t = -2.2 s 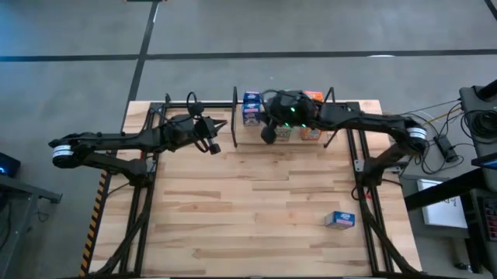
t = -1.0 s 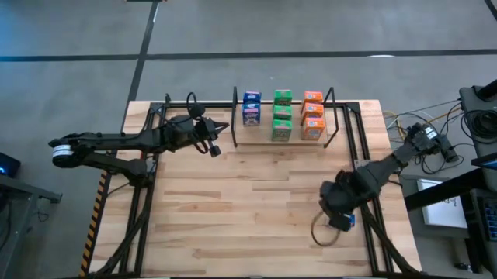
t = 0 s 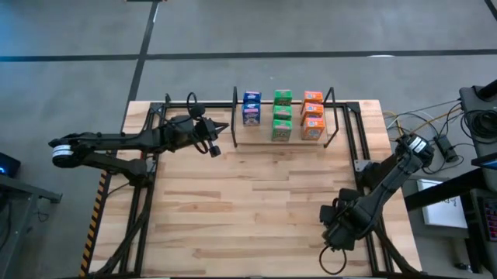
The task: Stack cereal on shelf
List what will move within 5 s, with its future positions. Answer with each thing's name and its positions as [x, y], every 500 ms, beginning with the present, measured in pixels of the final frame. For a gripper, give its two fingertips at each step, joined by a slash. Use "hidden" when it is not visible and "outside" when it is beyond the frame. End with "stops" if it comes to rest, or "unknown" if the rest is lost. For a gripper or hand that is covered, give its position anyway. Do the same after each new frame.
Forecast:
blue cereal box: hidden hidden hidden hidden [258, 160] [249, 132] [248, 130] hidden hidden [250, 128] [250, 128]
robot's left gripper: [229, 125]/[229, 125] [229, 125]/[229, 125] [229, 125]/[229, 125] [229, 125]/[229, 125] [229, 124]/[229, 124] [216, 121]/[216, 121] [210, 120]/[210, 120] stops
robot's right gripper: [342, 229]/[344, 214] [343, 227]/[344, 213] [341, 226]/[343, 216] [307, 211]/[310, 203] [267, 159]/[269, 151] [258, 136]/[259, 129] [259, 131]/[259, 124] [257, 133]/[257, 126] [253, 134]/[253, 125] [253, 133]/[252, 122] [253, 128]/[253, 117]

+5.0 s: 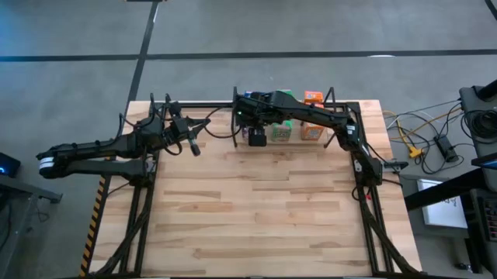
robot's left gripper: [210, 120]/[210, 120] [212, 123]/[212, 123] [210, 126]/[210, 126] [208, 135]/[208, 135] [204, 149]/[204, 149] [192, 149]/[192, 149] [191, 153]/[191, 153] stops
robot's right gripper: [253, 128]/[253, 117] [250, 133]/[250, 132] [250, 147]/[250, 147] [268, 156]/[268, 156] [301, 160]/[301, 159] [316, 161]/[316, 160] [320, 162]/[320, 162] [315, 164]/[315, 164] stops

